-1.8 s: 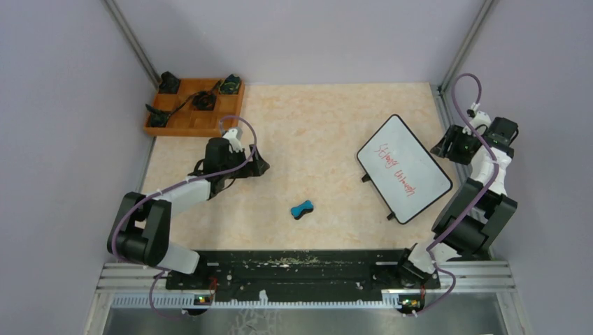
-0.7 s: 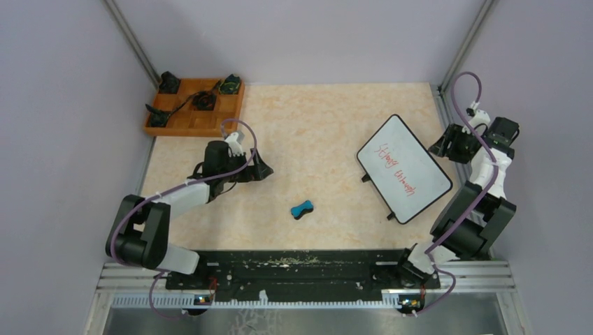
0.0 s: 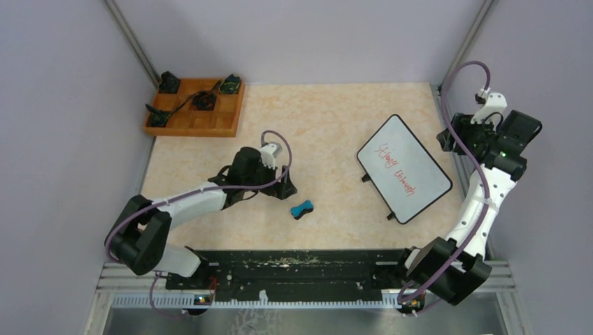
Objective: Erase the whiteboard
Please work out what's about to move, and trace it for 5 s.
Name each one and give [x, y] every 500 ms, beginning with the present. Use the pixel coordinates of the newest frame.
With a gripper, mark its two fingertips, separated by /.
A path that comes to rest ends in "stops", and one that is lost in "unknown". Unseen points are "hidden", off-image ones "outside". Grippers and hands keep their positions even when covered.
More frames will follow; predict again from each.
blue and black eraser: [302, 210] [302, 210] [302, 210] [302, 210] [302, 210] [302, 210] [302, 210] [302, 210] [302, 208] [306, 197] [316, 191]
robot's left gripper: [278, 183]/[296, 190] [287, 177]/[303, 190] [289, 191]/[301, 207] [295, 200]/[305, 215] [299, 203]/[307, 216] [300, 204]/[307, 215] [303, 203]/[308, 211] [303, 203]/[307, 211] [305, 207]/[305, 207] [310, 193]/[310, 193] [316, 186]/[316, 186]
robot's right gripper: [439, 135]/[455, 135] [434, 141]/[450, 141] [430, 147]/[445, 146] [429, 148]/[444, 147] [429, 148]/[445, 147] [429, 149]/[444, 148] [428, 151]/[443, 150] [428, 151]/[443, 150] [428, 151]/[443, 150] [427, 152]/[442, 152] [439, 139]/[454, 138]

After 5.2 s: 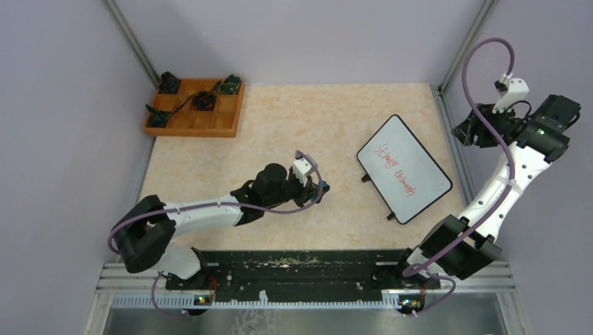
blue and black eraser: [321, 192] [332, 186] [341, 181] [344, 180] [347, 178] [350, 176] [360, 166] [368, 156] [372, 139] [376, 144] [378, 146]
robot's left gripper: [321, 189]/[321, 189] [333, 183]/[333, 183] [339, 182]/[339, 182] [340, 183]/[340, 183] [348, 176]/[348, 176] [351, 175]/[351, 175] [359, 163]/[359, 163] [370, 153]/[370, 153] [373, 135]/[373, 135] [376, 140]/[376, 140] [377, 142]/[377, 142]
robot's right gripper: [454, 130]/[470, 129] [446, 172]/[458, 171] [442, 181]/[453, 179] [446, 182]/[454, 182] [441, 184]/[447, 184] [441, 185]/[441, 185] stops

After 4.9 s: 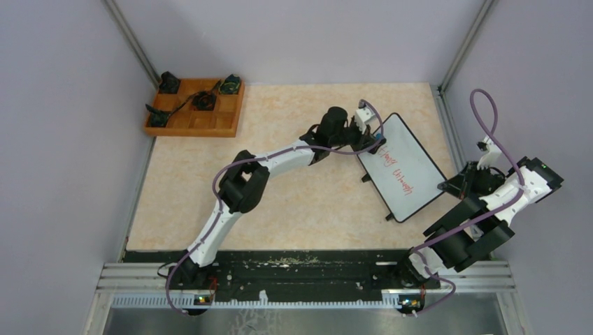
blue and black eraser: [377, 144] [379, 149] [392, 169] [396, 171] [377, 145] [374, 140] [386, 156] [390, 161] [380, 145] [379, 156] [386, 167]
robot's left gripper: [377, 142]/[377, 142] [379, 147]/[379, 147] [392, 167]/[392, 167] [396, 168]/[396, 168] [377, 143]/[377, 143] [376, 139]/[376, 139] [386, 154]/[386, 154] [388, 157]/[388, 157] [379, 142]/[379, 142] [378, 152]/[378, 152] [391, 169]/[391, 169]

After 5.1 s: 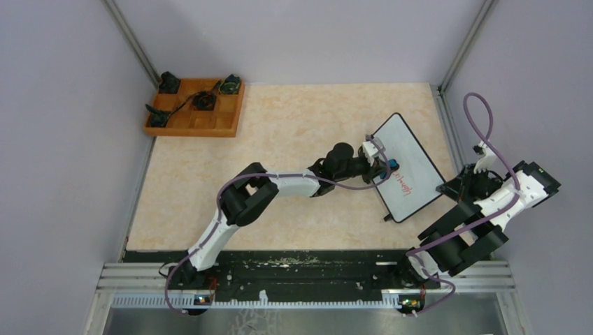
blue and black eraser: [389, 169] [368, 147] [370, 143] [375, 156] [361, 151] [362, 150] [371, 156] [383, 165] [389, 173] [396, 182] [400, 189]
robot's left gripper: [389, 168]/[389, 168] [369, 144]/[369, 144] [374, 143]/[374, 143] [376, 154]/[376, 154] [361, 149]/[361, 149] [365, 151]/[365, 151] [372, 155]/[372, 155] [383, 162]/[383, 162] [392, 173]/[392, 173] [403, 188]/[403, 188] [405, 192]/[405, 192]

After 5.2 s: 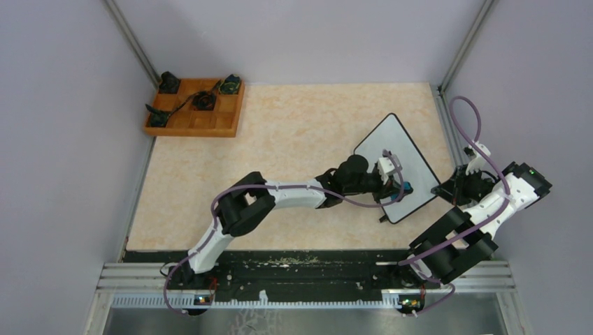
blue and black eraser: [402, 192] [388, 173] [385, 172] [395, 192] [400, 199] [380, 171] [369, 161] [371, 168] [366, 169] [355, 166] [341, 160]
robot's left gripper: [401, 188]/[401, 188] [384, 161]/[384, 161] [384, 174]/[384, 174] [399, 195]/[399, 195] [401, 197]/[401, 197] [381, 166]/[381, 166] [371, 156]/[371, 156] [373, 172]/[373, 172] [369, 161]/[369, 161] [354, 165]/[354, 165] [342, 160]/[342, 160]
robot's right gripper: [433, 190]/[434, 190] [433, 190]/[433, 190] [433, 190]/[434, 190] [434, 191]/[434, 191] [434, 191]/[434, 191] [433, 190]/[433, 190] [432, 189]/[432, 189] [432, 189]/[432, 189] [431, 188]/[431, 188] [427, 199]/[433, 197] [436, 184]/[447, 182]

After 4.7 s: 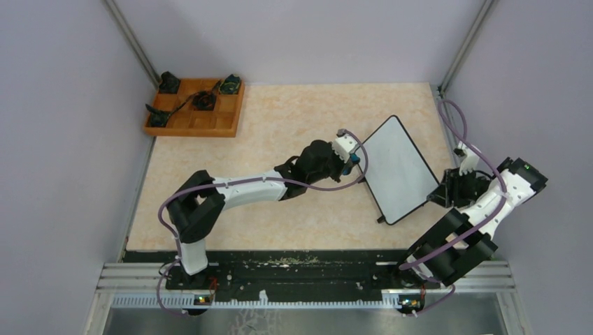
blue and black eraser: [350, 164] [335, 158] [302, 147] [280, 151] [270, 160] [268, 169] [268, 170] [264, 169] [263, 169] [260, 172] [259, 173]
robot's left gripper: [350, 161]/[350, 161] [334, 157]/[334, 157] [301, 143]/[301, 143] [280, 146]/[280, 147] [267, 155]/[272, 155] [266, 164]/[275, 165] [264, 166]/[275, 168] [259, 165]/[274, 166] [258, 165]/[277, 168] [252, 169]/[272, 173] [253, 170]/[273, 174]
robot's right gripper: [428, 197]/[436, 195] [443, 174]/[454, 172] [459, 159]/[472, 161] [451, 177]/[465, 180] [446, 185]/[459, 188] [444, 186]/[456, 188] [442, 185]/[455, 188] stops

